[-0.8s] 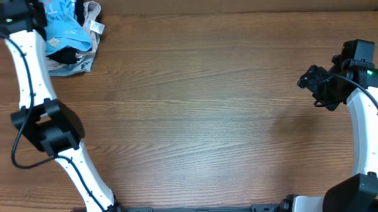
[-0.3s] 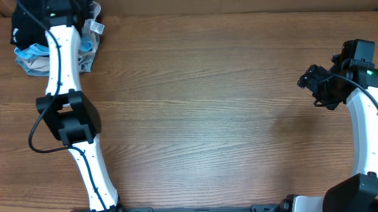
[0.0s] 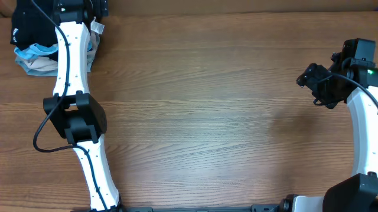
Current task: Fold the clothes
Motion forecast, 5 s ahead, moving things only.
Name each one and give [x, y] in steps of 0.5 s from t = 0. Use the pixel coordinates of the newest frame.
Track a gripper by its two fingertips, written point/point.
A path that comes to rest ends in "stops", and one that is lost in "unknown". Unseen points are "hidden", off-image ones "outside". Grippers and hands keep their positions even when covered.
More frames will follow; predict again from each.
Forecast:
robot's right gripper: [298, 80]/[316, 94] [358, 12]/outside outside [328, 13]/[369, 28] [297, 75]/[328, 83] [274, 112]/[300, 115] [273, 116]/[299, 120] stops

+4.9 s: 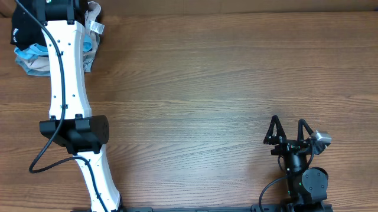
robot's left gripper: outside outside [98, 56]/[135, 61] [88, 91]/[127, 96] [98, 109]/[133, 111] [99, 117]/[133, 119] [98, 125]/[130, 124] stops

